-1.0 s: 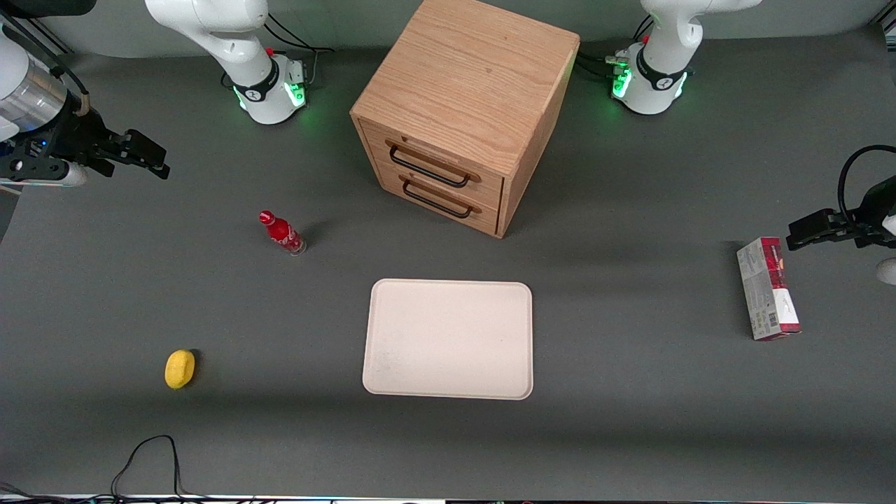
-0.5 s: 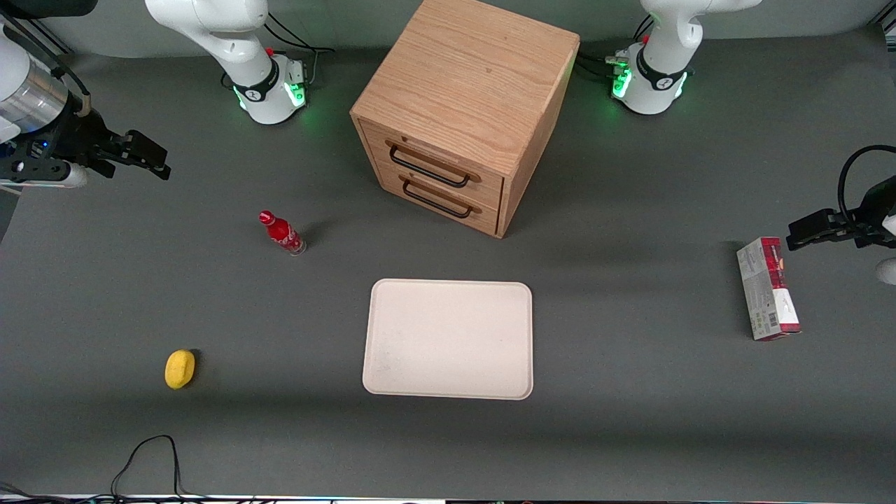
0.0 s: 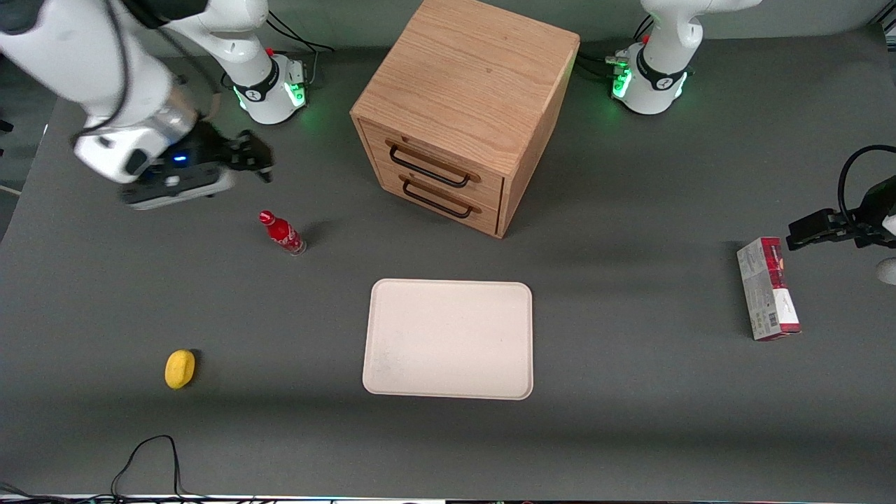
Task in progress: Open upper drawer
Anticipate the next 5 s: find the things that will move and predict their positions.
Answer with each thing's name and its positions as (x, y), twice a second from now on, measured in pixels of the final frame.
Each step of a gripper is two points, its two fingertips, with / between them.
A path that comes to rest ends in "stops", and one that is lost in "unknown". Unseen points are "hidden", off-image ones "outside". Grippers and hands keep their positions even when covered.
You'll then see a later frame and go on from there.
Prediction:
upper wooden drawer with black handle: (462, 113) (462, 113) (462, 113) (462, 113) (462, 113) (461, 115) (446, 141) (424, 180) (410, 206) (403, 218) (403, 218)
gripper: (213, 192)/(266, 179) (349, 168)/(386, 128) (388, 179)/(407, 134) (404, 190)/(419, 147) (408, 204)/(423, 162) (413, 212)/(427, 172) (400, 243)/(416, 202) (363, 286)/(380, 244) (340, 311)/(359, 269) (298, 344)/(326, 298) (173, 299)/(219, 265)

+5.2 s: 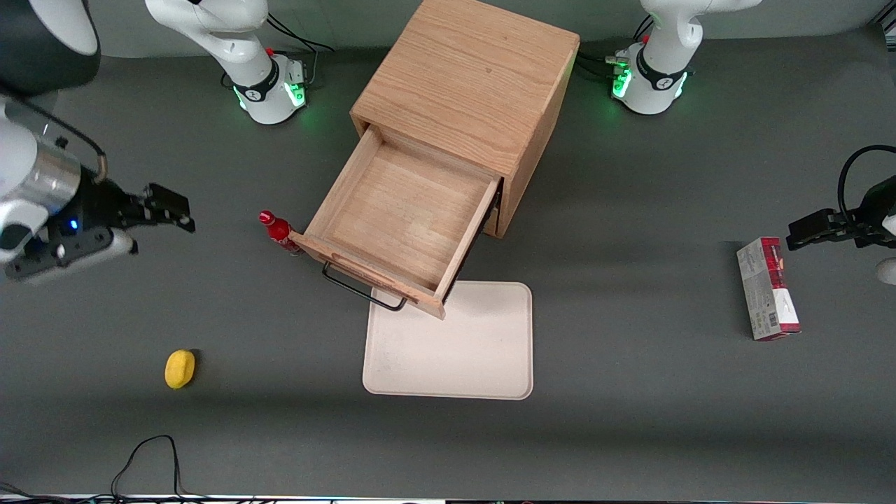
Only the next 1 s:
gripper: (138, 246)/(191, 227) (112, 164)/(165, 157) (120, 172)/(172, 165)

